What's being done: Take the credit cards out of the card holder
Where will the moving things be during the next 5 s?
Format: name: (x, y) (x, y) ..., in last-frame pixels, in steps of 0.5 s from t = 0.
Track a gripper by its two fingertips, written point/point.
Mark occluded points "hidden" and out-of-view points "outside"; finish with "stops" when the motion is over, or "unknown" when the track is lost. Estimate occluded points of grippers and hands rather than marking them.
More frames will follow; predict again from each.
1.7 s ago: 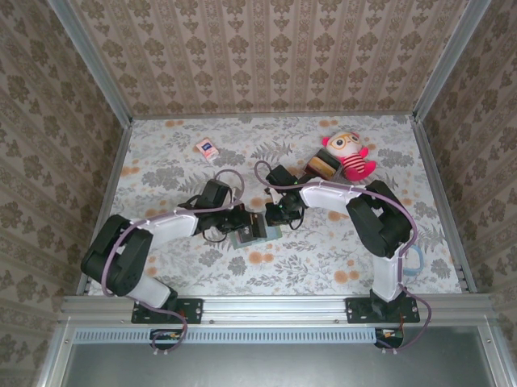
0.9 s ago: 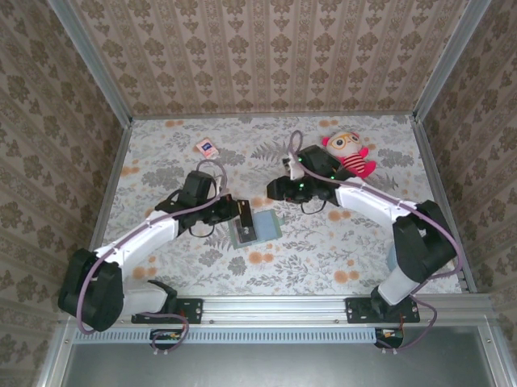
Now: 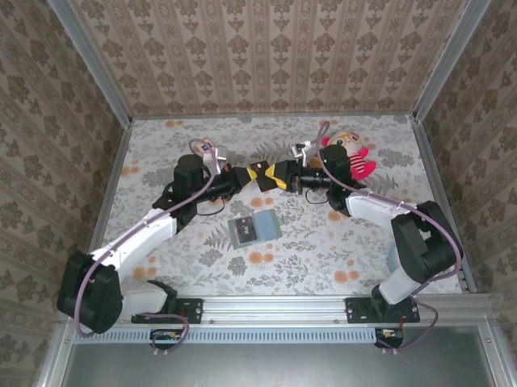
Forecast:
black credit card: (263, 176) (263, 178) (287, 165) (312, 152) (323, 153) (328, 157) (328, 158) (329, 158) (329, 159) hidden (329, 159)
robot's left gripper: (254, 175)/(254, 175) (250, 182)/(253, 178) (222, 204)/(242, 191) (211, 208)/(235, 198) (218, 210)/(240, 200) (220, 212)/(242, 202) (220, 214)/(241, 204) (221, 212)/(241, 202) (220, 213)/(241, 203) (217, 216)/(238, 205) (215, 226)/(236, 215)
robot's right gripper: (266, 173)/(268, 177) (267, 176)/(267, 176) (291, 148)/(291, 148) (316, 145)/(316, 145) (327, 152)/(327, 152) (328, 154)/(328, 153) (327, 158)/(327, 158) (325, 163)/(328, 160) (328, 147)/(332, 145) (320, 152)/(331, 151) (269, 197)/(282, 196)

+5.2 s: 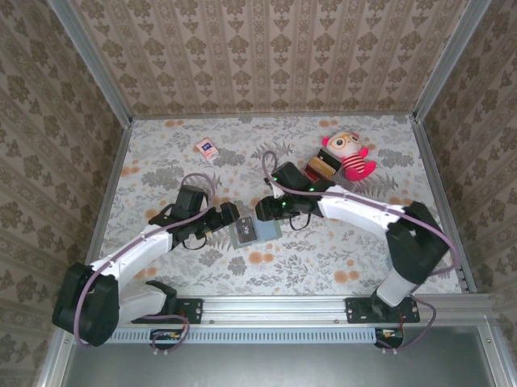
green card holder: (254, 228) (255, 228) (263, 227) (277, 224) stops
black VIP card: (246, 230) (246, 230) (254, 228) (267, 224) stops
robot's left gripper: (214, 226)/(235, 214) (211, 226)/(233, 215) (212, 228)/(234, 217) (233, 227)/(246, 221) (253, 223)/(258, 221) (256, 223)/(257, 223) stops
robot's right gripper: (260, 213)/(272, 212) (258, 224)/(270, 223) (273, 222)/(287, 222) (276, 219)/(287, 219) (276, 219)/(281, 220) (276, 222)/(279, 223) (276, 223)/(279, 223) (275, 222)/(277, 222) (276, 222)/(276, 222) stops

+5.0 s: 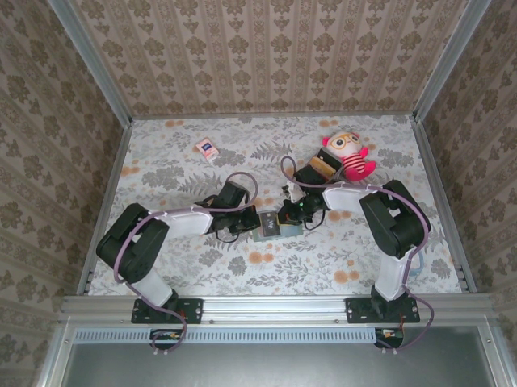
black VIP card: (271, 224) (270, 224) (271, 222) (282, 215) (273, 204) (266, 194) (268, 188) (270, 187) (290, 168) (312, 150) (328, 141)
robot's left gripper: (258, 224)/(258, 224) (257, 224)/(258, 224) (257, 224)/(257, 224) (253, 223)/(257, 222) (244, 203)/(260, 196) (257, 193)/(263, 190) (265, 185)/(265, 184) (264, 185)/(266, 182) (225, 202)/(246, 191) (198, 210)/(223, 199) (195, 211)/(219, 199)
robot's right gripper: (279, 223)/(279, 223) (275, 223)/(280, 224) (277, 222)/(277, 222) (287, 213)/(287, 213) (279, 203)/(279, 203) (273, 193)/(273, 193) (270, 188)/(272, 190) (272, 186)/(272, 186) (294, 167)/(294, 167) (319, 141)/(319, 141) (328, 142)/(329, 142)

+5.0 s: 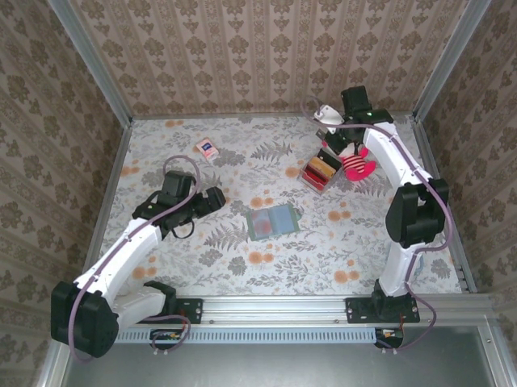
black VIP card: (328, 140) (326, 150) (328, 155) (328, 158) (329, 160) hidden hidden hidden (329, 160) stops
robot's left gripper: (195, 211)/(219, 199) (196, 211)/(220, 199) (196, 211)/(220, 199) (199, 209)/(222, 197) (199, 208)/(222, 196) (205, 212)/(226, 201) (231, 218)/(247, 212) (249, 218)/(257, 215) (256, 222)/(263, 219) stops
robot's right gripper: (329, 140)/(329, 140) (328, 150)/(328, 150) (329, 154)/(329, 154) (330, 155)/(333, 153) (323, 152)/(329, 148) (305, 163)/(315, 161) (278, 214)/(289, 213) (276, 217)/(286, 216) (279, 216)/(293, 214) (280, 219)/(291, 216) (276, 221)/(282, 220)

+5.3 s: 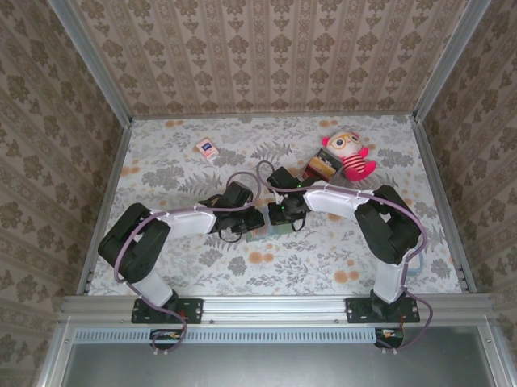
robot's right gripper: (274, 221)/(277, 221) (280, 219)/(280, 219) (280, 222)/(285, 222) (269, 227)/(276, 225) stops

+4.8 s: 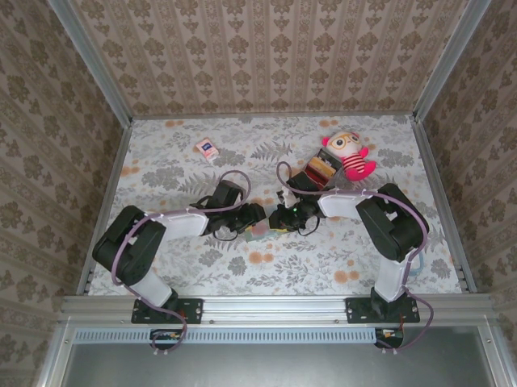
robot's left gripper: (254, 223)/(264, 217) (250, 220)/(259, 215) (251, 218)/(260, 212) (251, 213)/(259, 209) (254, 211)/(262, 207) (260, 210)/(267, 207) (272, 213)/(278, 209) (271, 210)/(279, 206) (235, 218)/(244, 212) (221, 225)/(236, 215) (221, 226)/(238, 216)
robot's right gripper: (270, 228)/(274, 229) (272, 228)/(274, 228) (272, 227)/(274, 227) (272, 226)/(274, 227) (272, 226)/(274, 227) (268, 218)/(274, 220) (282, 209)/(293, 211) (286, 209)/(297, 210) (264, 216)/(278, 214) (257, 219)/(273, 213) (264, 220)/(276, 214)

